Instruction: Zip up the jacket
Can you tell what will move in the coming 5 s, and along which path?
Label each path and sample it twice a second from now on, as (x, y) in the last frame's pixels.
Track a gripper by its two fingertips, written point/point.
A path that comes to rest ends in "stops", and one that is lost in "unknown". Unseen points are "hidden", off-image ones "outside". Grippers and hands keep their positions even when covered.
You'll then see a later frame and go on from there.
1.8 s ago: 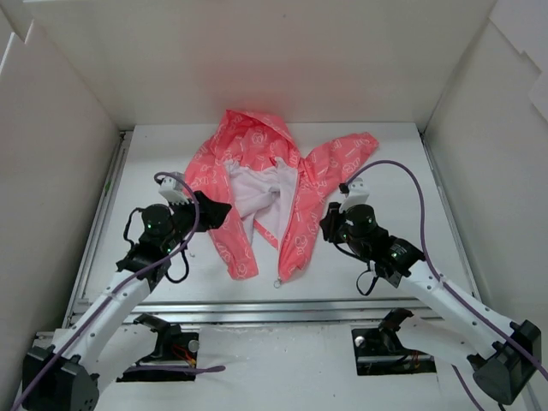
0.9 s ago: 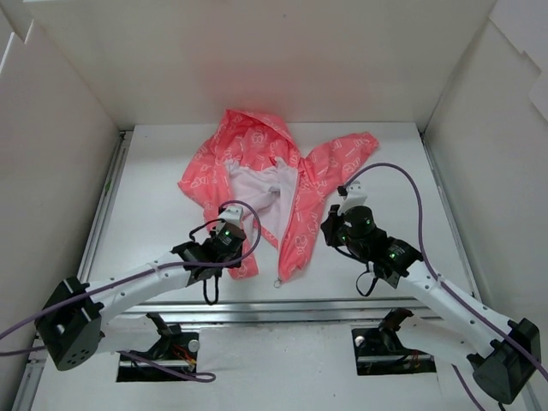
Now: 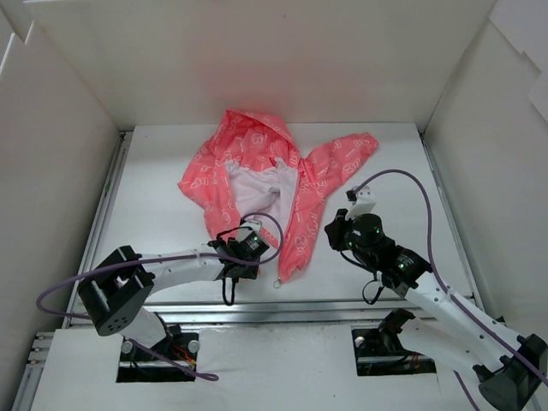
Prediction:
robot's left gripper: (242, 269)/(252, 271) (253, 266)/(253, 266) (238, 242)/(238, 242) (238, 240)/(238, 240) (240, 240)/(240, 240) (234, 240)/(237, 239) (240, 236)/(244, 235) (249, 236)/(251, 236) (249, 238)/(251, 237) (248, 234)/(248, 234) (246, 237)/(246, 237)
robot's right gripper: (325, 227)/(326, 227) (325, 229)/(330, 229) (272, 235)/(279, 235) (249, 233)/(257, 236) (249, 234)/(252, 235) (247, 230)/(247, 230) (246, 227)/(246, 227) (245, 226)/(245, 226) (245, 225)/(245, 225) (246, 225)/(246, 225) (249, 232)/(255, 236)

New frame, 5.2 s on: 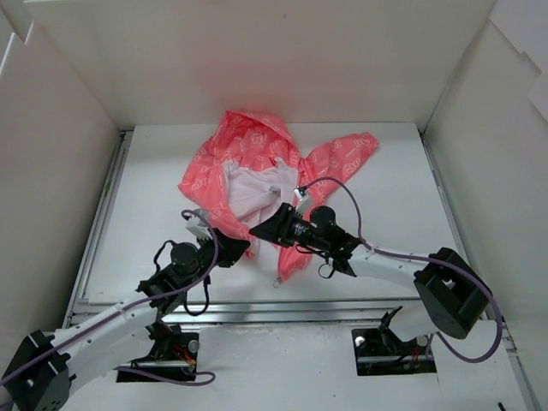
robot's right gripper: (250, 231)/(256, 234) (248, 235)/(254, 238) (248, 233)/(248, 233) (250, 233)/(250, 233) (250, 232)/(250, 232) (250, 232)/(250, 232) (249, 233)/(249, 233) (250, 235)/(257, 240) (280, 257)/(280, 257) (287, 281)/(291, 282) (281, 278)/(288, 280)

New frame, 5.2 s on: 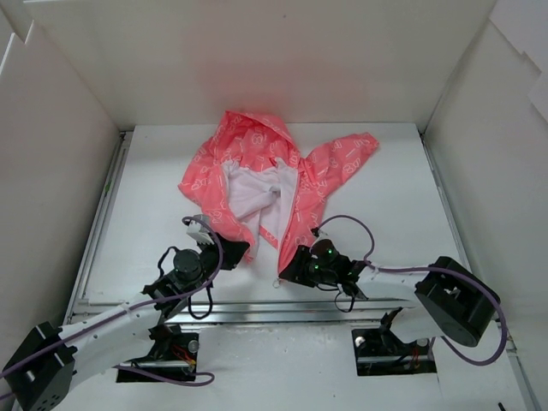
robot's left gripper: (247, 241)/(247, 241) (246, 241)/(246, 241) (247, 229)/(247, 229) (244, 221)/(244, 221) (250, 221)/(250, 221) (251, 222)/(251, 222) (251, 222)/(251, 222) (252, 224)/(252, 224) (253, 224)/(253, 224) (253, 229)/(253, 229) (254, 230)/(254, 230)
robot's right gripper: (281, 276)/(287, 278) (281, 274)/(281, 274) (274, 248)/(274, 248) (269, 223)/(269, 223) (266, 221)/(266, 221) (267, 220)/(267, 220) (268, 220)/(268, 220) (268, 219)/(268, 219) (267, 217)/(267, 217) (265, 220)/(265, 220) (265, 221)/(265, 221)

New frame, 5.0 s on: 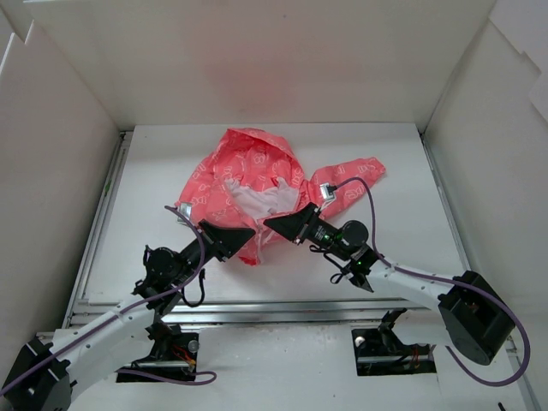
pink hooded jacket: (271, 191) (271, 198) (271, 204) stops

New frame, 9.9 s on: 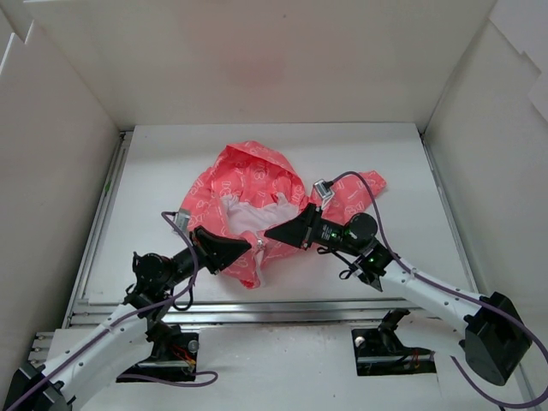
pink hooded jacket: (271, 208) (271, 208) (271, 208) (271, 208) (271, 208) (271, 208) (271, 208) (270, 209) (270, 210) (272, 216) (274, 220)
robot's left gripper: (249, 243)/(249, 243) (248, 241)/(248, 241) (249, 241)/(249, 241) (250, 242)/(250, 242) (250, 242)/(250, 242) (250, 243)/(250, 243) (251, 243)/(251, 243) (254, 248)/(254, 248) (252, 253)/(252, 253) (228, 230)/(233, 230) (200, 230)/(207, 226)
robot's right gripper: (265, 232)/(265, 232) (267, 235)/(267, 235) (267, 235)/(267, 235) (267, 235)/(267, 235) (267, 234)/(267, 234) (267, 232)/(267, 232) (264, 231)/(264, 231) (261, 229)/(261, 229) (251, 232)/(251, 232) (268, 253)/(268, 253) (277, 262)/(277, 262)

